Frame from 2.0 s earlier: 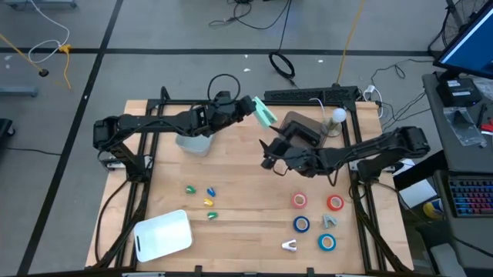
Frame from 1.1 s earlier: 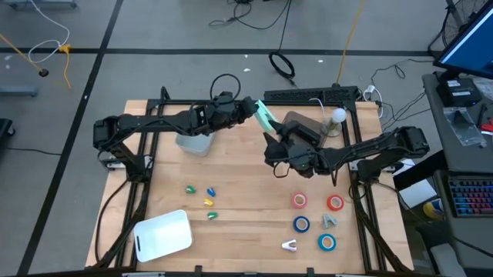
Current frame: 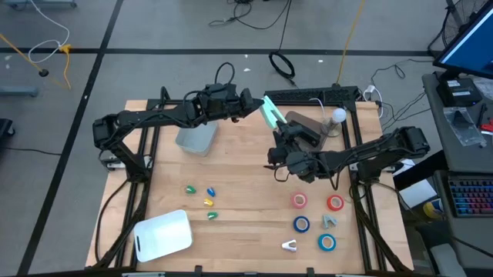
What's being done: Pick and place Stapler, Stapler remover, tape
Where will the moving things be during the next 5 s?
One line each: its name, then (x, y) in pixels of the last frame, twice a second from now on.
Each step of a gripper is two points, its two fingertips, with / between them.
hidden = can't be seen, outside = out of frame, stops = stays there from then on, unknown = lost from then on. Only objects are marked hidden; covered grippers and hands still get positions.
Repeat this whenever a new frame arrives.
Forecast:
mint green stapler: (272, 112) (270, 112) (271, 111) (272, 110) (272, 110) (272, 110) (272, 110) (278, 110) (296, 106) (298, 114) (296, 125)
robot's left gripper: (261, 104)/(264, 101) (261, 102)/(264, 99) (262, 101)/(264, 98) (263, 101)/(264, 97) (262, 101)/(264, 97) (262, 101)/(264, 97) (262, 101)/(264, 96) (260, 97)/(263, 92) (253, 106)/(258, 104) (250, 113)/(256, 113) (248, 116)/(254, 117)
robot's right gripper: (274, 132)/(277, 122) (272, 129)/(274, 119) (272, 124)/(275, 114) (273, 119)/(275, 110) (271, 119)/(273, 111) (272, 116)/(273, 113) (273, 115)/(274, 112) (279, 113)/(281, 110) (296, 109)/(300, 106) (300, 115)/(305, 112) (296, 130)/(299, 126)

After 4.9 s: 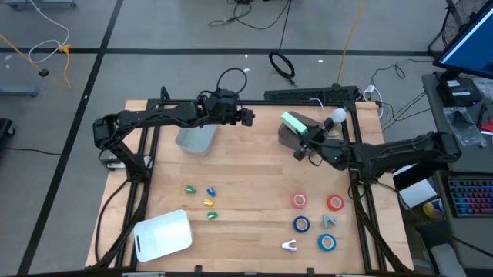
mint green stapler: (295, 124) (298, 130) (299, 134) (298, 136) stops
robot's left gripper: (248, 114)/(255, 115) (251, 122)/(257, 125) (252, 122)/(258, 125) (252, 124)/(258, 128) (252, 129)/(258, 132) (252, 129)/(258, 132) (253, 130)/(258, 133) (255, 135)/(260, 139) (247, 160)/(252, 165) (214, 178)/(219, 185) (203, 184)/(206, 192)
robot's right gripper: (295, 128)/(299, 124) (297, 134)/(300, 130) (299, 135)/(302, 131) (297, 136)/(299, 132) (297, 138)/(299, 133) (298, 140)/(301, 134) (300, 143)/(303, 136) (302, 137)/(306, 131) (313, 140)/(316, 135) (319, 147)/(321, 142) (316, 146)/(318, 142)

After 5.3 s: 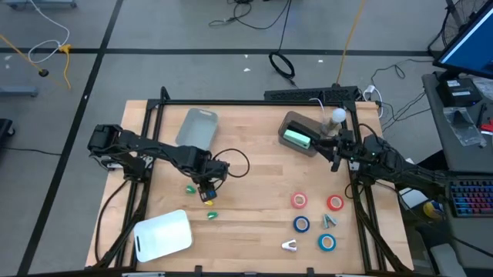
robot's left gripper: (204, 179)/(207, 188) (211, 180)/(208, 189) (213, 184)/(209, 192) (212, 183)/(208, 192) (211, 186)/(206, 194) (212, 187)/(207, 194) (213, 188)/(208, 196) (212, 189)/(209, 195) (213, 191)/(211, 194) (231, 180)/(230, 184) (264, 160)/(264, 164)
robot's right gripper: (313, 146)/(314, 142) (312, 146)/(313, 142) (312, 146)/(313, 142) (312, 146)/(313, 142) (312, 146)/(313, 142) (312, 146)/(313, 142) (312, 146)/(313, 142) (312, 146)/(313, 142) (312, 146)/(313, 142) (313, 142)/(314, 139) (305, 150)/(304, 145)

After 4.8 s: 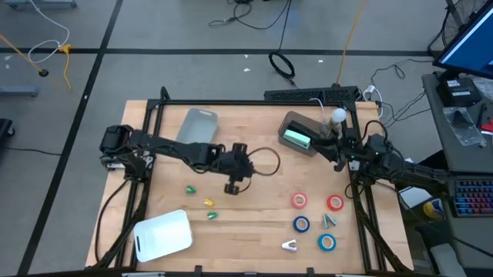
blue staple remover: hidden (271, 155) (267, 144) (267, 135) (266, 130) (266, 126) stops
robot's left gripper: (250, 169)/(250, 173) (271, 154)/(271, 159) (267, 140)/(268, 144) (266, 131)/(268, 135) (266, 129)/(269, 132) (265, 124)/(268, 128) stops
robot's right gripper: (312, 146)/(311, 141) (297, 154)/(295, 148) (281, 150)/(280, 140) (273, 138)/(274, 129) (265, 134)/(267, 125) (262, 127)/(266, 119) (264, 123)/(268, 117) (265, 122)/(267, 118) stops

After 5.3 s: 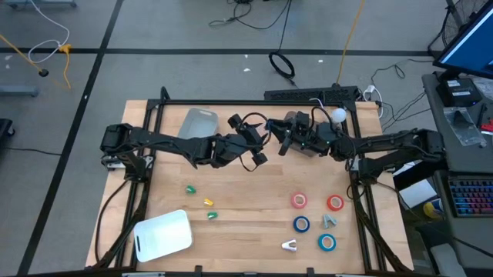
robot's left gripper: (262, 123)/(268, 132) (255, 124)/(261, 133) (256, 127)/(262, 135) (256, 127)/(262, 135) (256, 132)/(262, 139) (261, 140)/(265, 148) (254, 143)/(256, 150) (254, 147)/(256, 153) (237, 165)/(238, 173) (193, 177)/(195, 185) (190, 175)/(191, 184)
robot's right gripper: (267, 123)/(269, 120) (285, 120)/(287, 118) (304, 131)/(307, 129) (312, 139)/(315, 137) (311, 143)/(314, 141) (311, 143)/(314, 142) (310, 146)/(314, 143) (308, 144)/(312, 142) (303, 135)/(306, 132) stops

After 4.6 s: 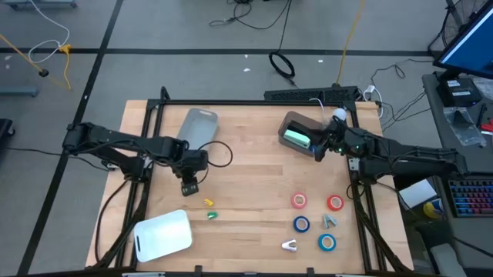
green staple remover: hidden (190, 189) (190, 189) hidden hidden hidden hidden hidden hidden hidden (240, 168)
robot's left gripper: (192, 177)/(194, 185) (188, 177)/(188, 186) (192, 182)/(191, 191) (190, 183)/(189, 192) (191, 184)/(190, 193) (192, 187)/(190, 195) (191, 186)/(189, 195) (190, 188)/(189, 192) (204, 182)/(204, 186) (232, 165)/(233, 169) (239, 170)/(240, 173)
robot's right gripper: (307, 134)/(309, 131) (307, 134)/(309, 131) (307, 134)/(309, 131) (307, 134)/(309, 131) (307, 134)/(309, 131) (307, 134)/(309, 131) (307, 134)/(309, 131) (307, 132)/(310, 129) (299, 138)/(300, 135) (280, 158)/(279, 150) (266, 169)/(264, 158)

